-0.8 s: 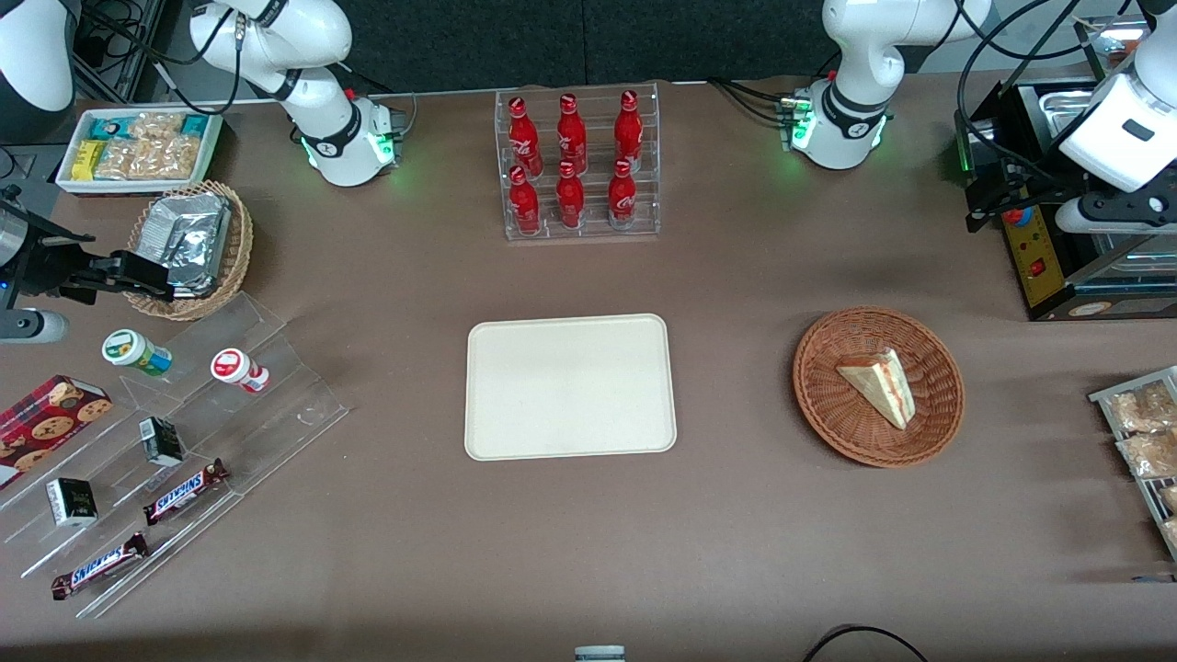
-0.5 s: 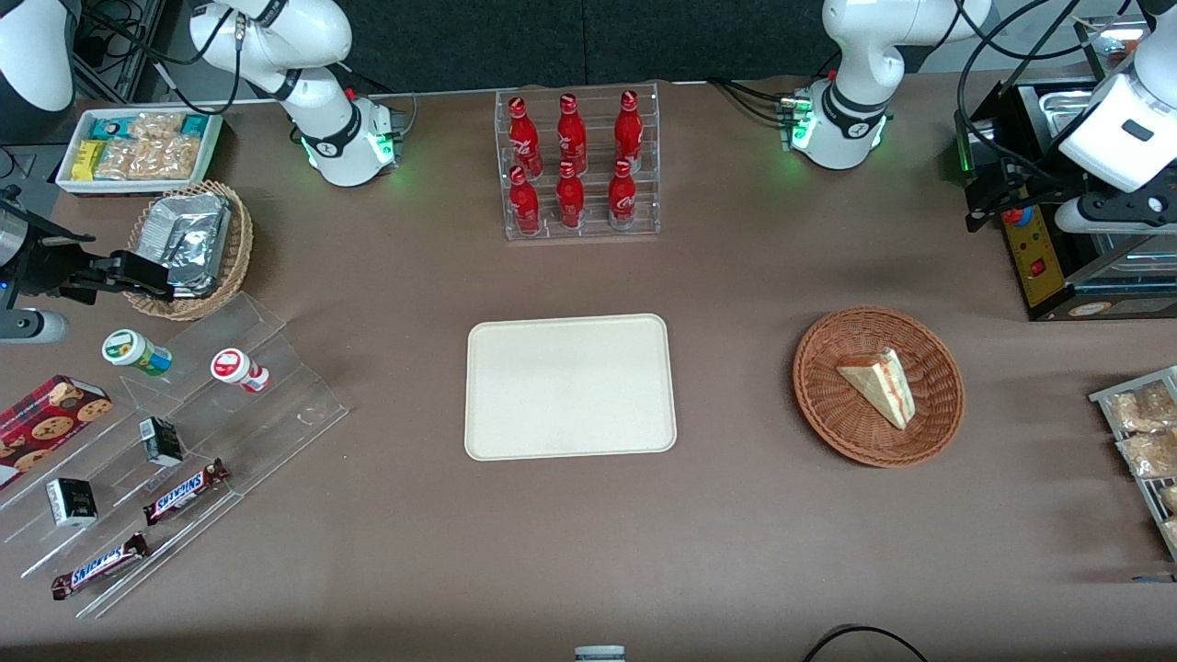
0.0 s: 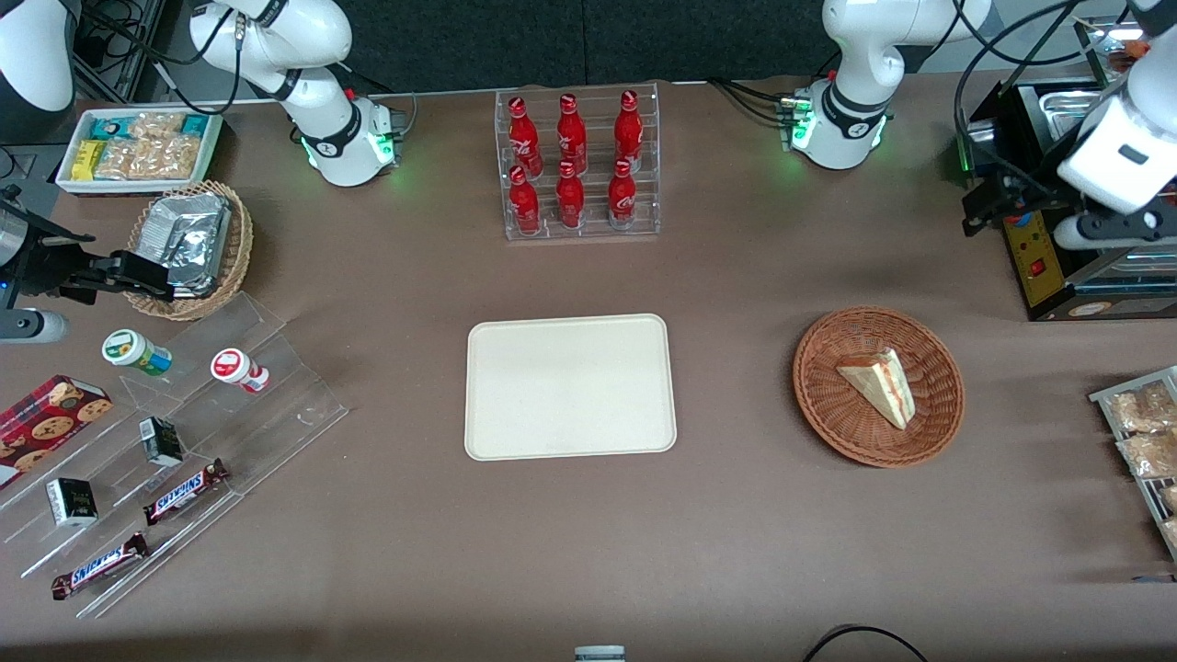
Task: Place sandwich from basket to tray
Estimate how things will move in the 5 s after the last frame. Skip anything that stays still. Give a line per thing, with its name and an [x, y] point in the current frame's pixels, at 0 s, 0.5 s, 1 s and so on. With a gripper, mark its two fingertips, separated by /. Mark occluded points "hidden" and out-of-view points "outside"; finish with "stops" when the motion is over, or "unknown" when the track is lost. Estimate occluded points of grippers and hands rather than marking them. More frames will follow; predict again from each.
triangular sandwich: [881, 384] [881, 384] [881, 384] [881, 384] [881, 384] [880, 387] [805, 373] [687, 379] [615, 377] [582, 381] [579, 387]
gripper: [967, 232]/[1041, 227] [936, 309]/[999, 290] [900, 372]/[946, 340] [875, 382]/[914, 352] [864, 383]/[899, 356] [875, 385]/[887, 375] [807, 360]/[817, 353] [669, 351]/[679, 346] [591, 350]/[600, 350] [580, 359]/[589, 359] [575, 372]/[587, 372]

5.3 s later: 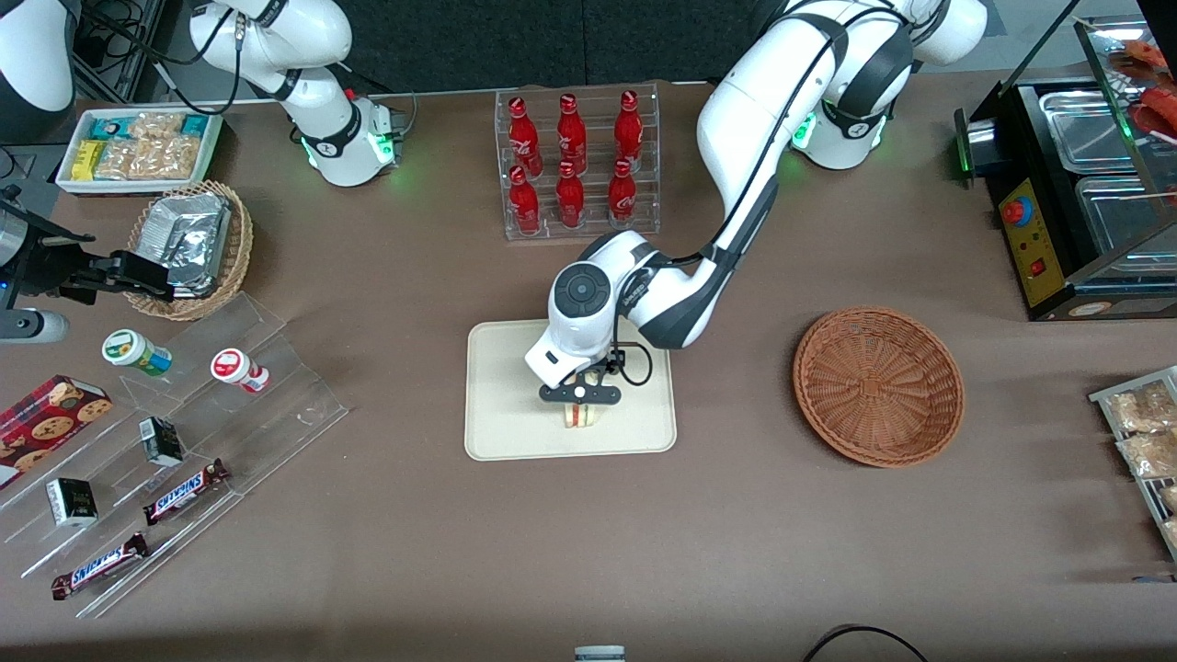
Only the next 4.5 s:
gripper: [567, 374]/[597, 375] [628, 373]/[682, 369] [728, 354]/[782, 355] [772, 354]/[825, 358] [862, 336]/[921, 345] [952, 276]/[1025, 282] [977, 262]/[1057, 267] [992, 263]/[1075, 267] [996, 248]/[1079, 251] [987, 247]/[1068, 250]

